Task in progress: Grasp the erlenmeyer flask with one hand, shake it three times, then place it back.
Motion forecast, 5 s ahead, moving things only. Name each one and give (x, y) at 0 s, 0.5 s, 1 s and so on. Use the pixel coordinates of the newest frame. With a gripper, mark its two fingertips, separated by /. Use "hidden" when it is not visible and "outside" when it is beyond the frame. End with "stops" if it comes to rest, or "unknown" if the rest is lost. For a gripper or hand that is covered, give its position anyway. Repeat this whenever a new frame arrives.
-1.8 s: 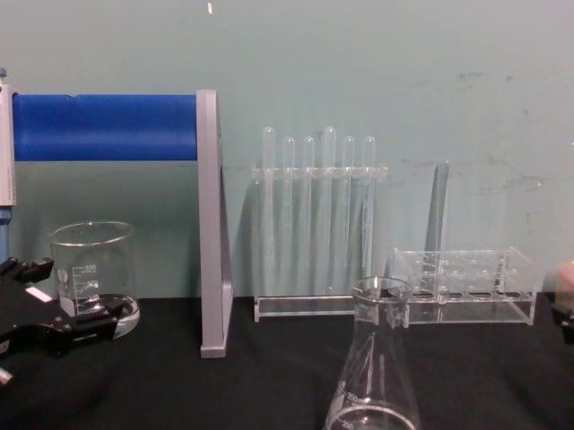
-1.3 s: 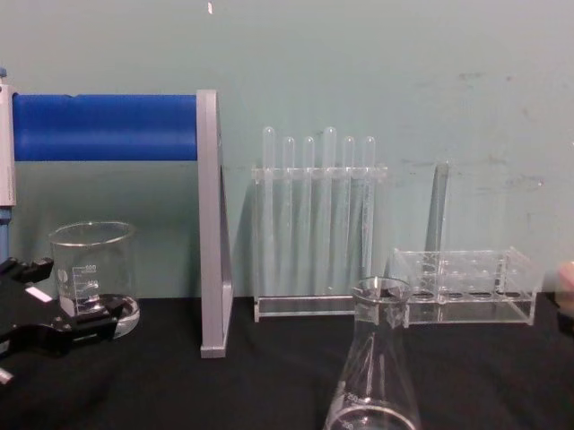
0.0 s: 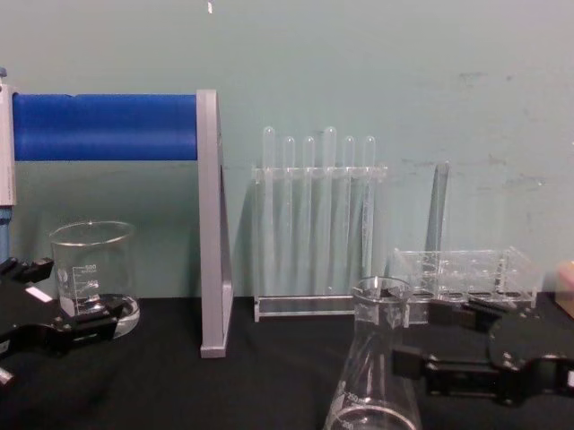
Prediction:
glass erlenmeyer flask: (374, 383) (374, 383) (374, 383) (374, 383) (374, 383) (374, 383) (375, 383) (401, 309) (450, 275) (467, 253) (371, 279)
robot's right gripper: (398, 354)/(433, 308) (350, 344)/(386, 300) (344, 341)/(381, 298) (345, 340)/(381, 297) (346, 336)/(378, 300) (354, 326)/(371, 307) (354, 326)/(371, 307) (392, 221)/(412, 210) (474, 179)/(502, 174) (470, 185)/(497, 178) (345, 214)/(370, 200)

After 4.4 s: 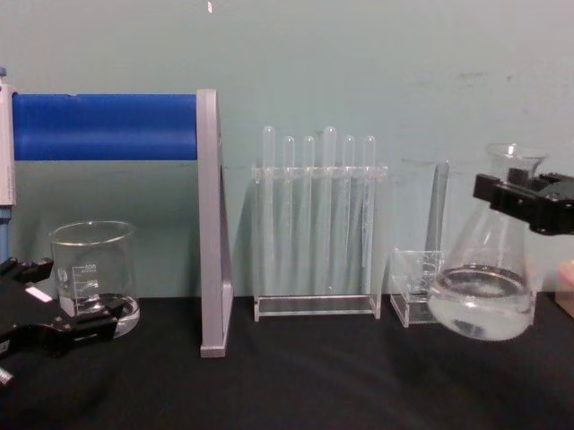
glass erlenmeyer flask: (490, 247) (378, 278) (343, 285) (410, 269) (476, 253) (502, 245) (368, 267) (420, 250) (517, 236) (552, 240) (499, 245)
robot's right gripper: (483, 182)/(511, 176) (373, 207)/(398, 194) (327, 215)/(352, 200) (462, 176)/(490, 167) outside (490, 178)/(519, 168) (338, 199)/(364, 185) (373, 184)/(400, 173) (534, 169)/(564, 161) (552, 174)/outside (383, 206)/(410, 194)

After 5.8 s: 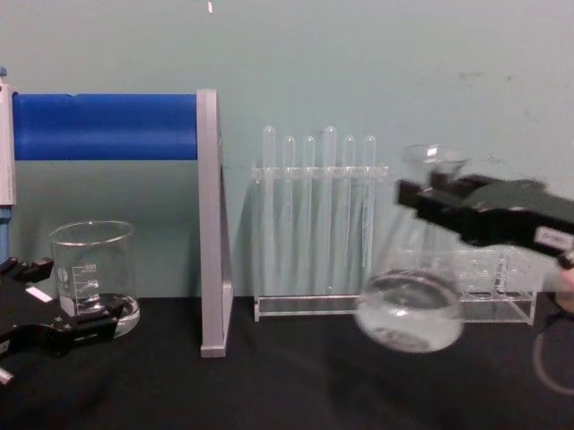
glass erlenmeyer flask: (415, 254) (546, 237) (572, 237) (443, 255) (383, 264) (387, 263) (382, 262) (381, 289) (380, 329) (378, 344) (375, 353)
robot's right gripper: (402, 188)/(429, 178) (555, 170)/outside outside (430, 190)/(457, 181) (373, 197)/(399, 187) (376, 197)/(402, 186) (372, 196)/(398, 185) (369, 223)/(394, 212) (363, 267)/(387, 253) (356, 283)/(379, 269) (352, 293)/(374, 278)

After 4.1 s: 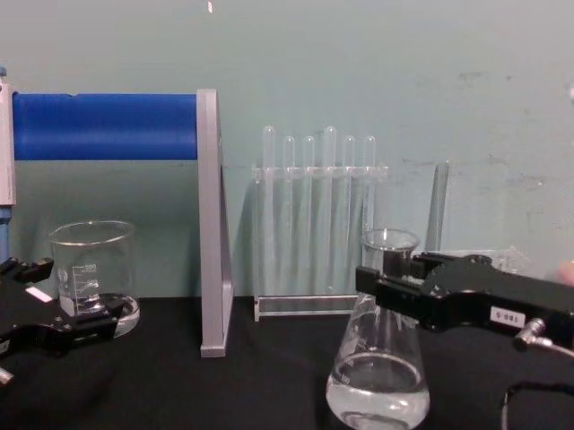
glass erlenmeyer flask: (380, 337) (377, 346) (374, 355) (372, 362) (371, 365) stops
robot's right gripper: (362, 273)/(385, 259) (355, 285)/(378, 270) (352, 295)/(374, 280) (350, 299)/(372, 284) (350, 303)/(372, 288) (350, 306)/(372, 291) (350, 306)/(372, 290) (344, 309)/(377, 285) (337, 316)/(385, 281) (340, 318)/(388, 283) (358, 328)/(405, 290)

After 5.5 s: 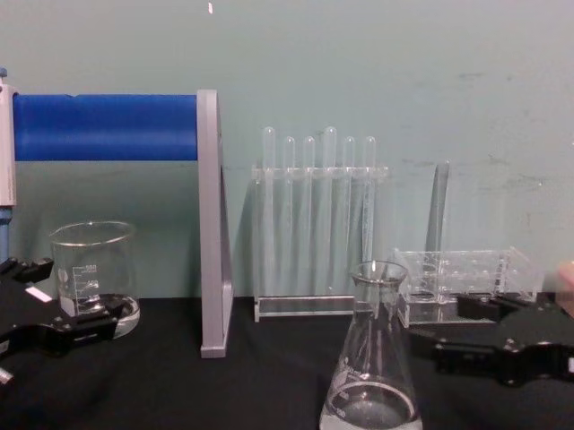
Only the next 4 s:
robot's right gripper: (414, 338)/(460, 301) (467, 292)/(523, 268) (473, 290)/(535, 268) (474, 306)/(537, 286) stops

